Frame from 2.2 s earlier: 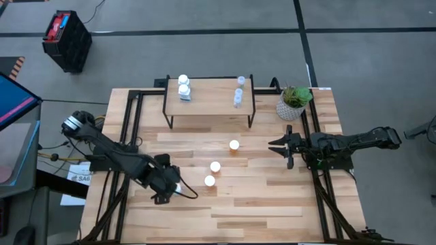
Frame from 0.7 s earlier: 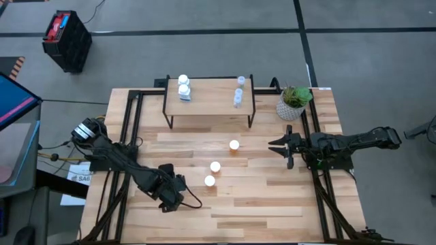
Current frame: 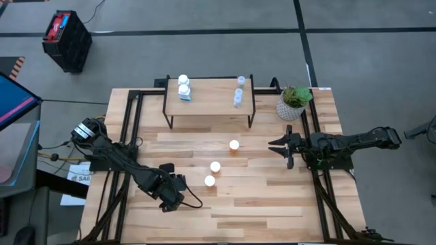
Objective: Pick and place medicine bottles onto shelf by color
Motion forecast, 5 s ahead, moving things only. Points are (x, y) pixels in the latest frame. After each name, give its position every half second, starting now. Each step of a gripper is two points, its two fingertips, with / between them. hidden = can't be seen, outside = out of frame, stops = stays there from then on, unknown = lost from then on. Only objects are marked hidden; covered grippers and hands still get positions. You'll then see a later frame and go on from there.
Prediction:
robot's left gripper: (177, 185)/(177, 192) (178, 169)/(177, 177) (181, 126)/(180, 134) (186, 103)/(185, 111) (185, 101)/(184, 108) (183, 99)/(182, 106) (185, 97)/(184, 105) (184, 96)/(183, 106) (185, 91)/(184, 103) (192, 90)/(191, 103) (191, 112)/(189, 124)

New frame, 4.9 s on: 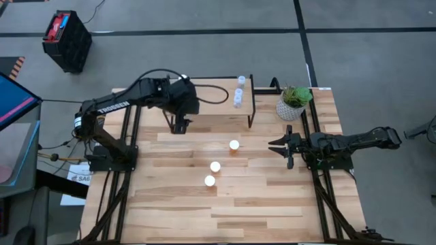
robot's left gripper: (193, 108)/(191, 121) (182, 121)/(180, 133) (173, 126)/(171, 138) (164, 127)/(164, 139) (167, 128)/(168, 139) (170, 130)/(171, 141) (171, 134)/(171, 145) (173, 137)/(173, 148) stops

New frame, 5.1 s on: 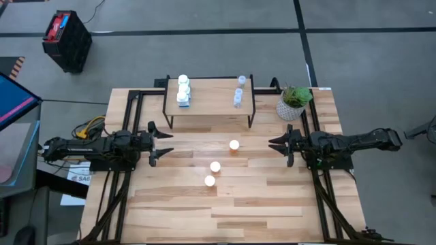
orange pill bottle with white cap: (234, 147) (234, 147) (234, 147) (234, 147) (234, 147) (234, 147) (234, 147) (234, 147) (229, 144) (212, 128) (208, 93)
robot's right gripper: (268, 145)/(269, 140) (266, 144)/(266, 138) (251, 143)/(254, 130) (241, 149)/(242, 136) (234, 152)/(234, 139) (234, 152)/(233, 139) (231, 151)/(232, 138) (231, 151)/(231, 138) (228, 147)/(229, 139) (210, 131)/(211, 122) (205, 98)/(207, 88)

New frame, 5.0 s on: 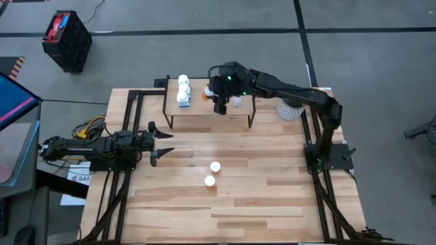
robot's right gripper: (205, 98)/(207, 88) (206, 89)/(208, 81) (210, 92)/(212, 84) (208, 93)/(210, 85) (208, 94)/(210, 84) (205, 92)/(207, 81) (203, 93)/(205, 81) (219, 105)/(220, 92) (230, 126)/(229, 113) (236, 133)/(235, 120) (241, 137)/(240, 123)

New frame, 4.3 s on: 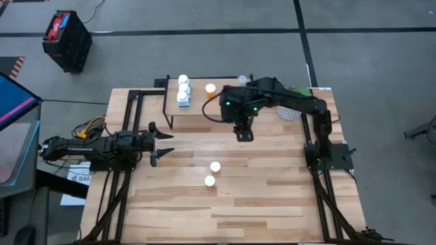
robot's right gripper: (234, 132)/(233, 120) (240, 135)/(238, 121) (242, 139)/(239, 125) (241, 141)/(240, 127) (241, 143)/(240, 129) (232, 148)/(234, 135) (231, 159)/(230, 146) (253, 161)/(252, 147) (252, 171)/(251, 158) (230, 170)/(232, 158) (224, 169)/(225, 156)

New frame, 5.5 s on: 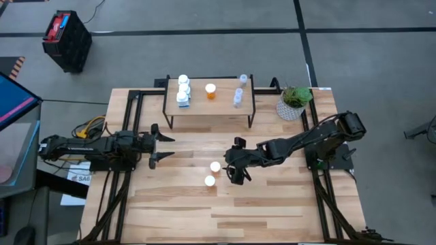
robot's right gripper: (222, 169)/(224, 156) (222, 169)/(224, 156) (220, 164)/(222, 152) (218, 166)/(219, 153) (214, 166)/(214, 154) (211, 167)/(212, 153) (211, 168)/(212, 151) (216, 172)/(215, 156) (219, 172)/(221, 156) (212, 171)/(214, 155) (211, 171)/(212, 156)

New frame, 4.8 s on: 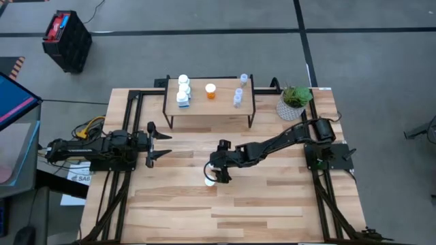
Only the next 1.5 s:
robot's right gripper: (211, 171)/(213, 156) (210, 170)/(212, 157) (207, 162)/(209, 154) (202, 129)/(204, 121)

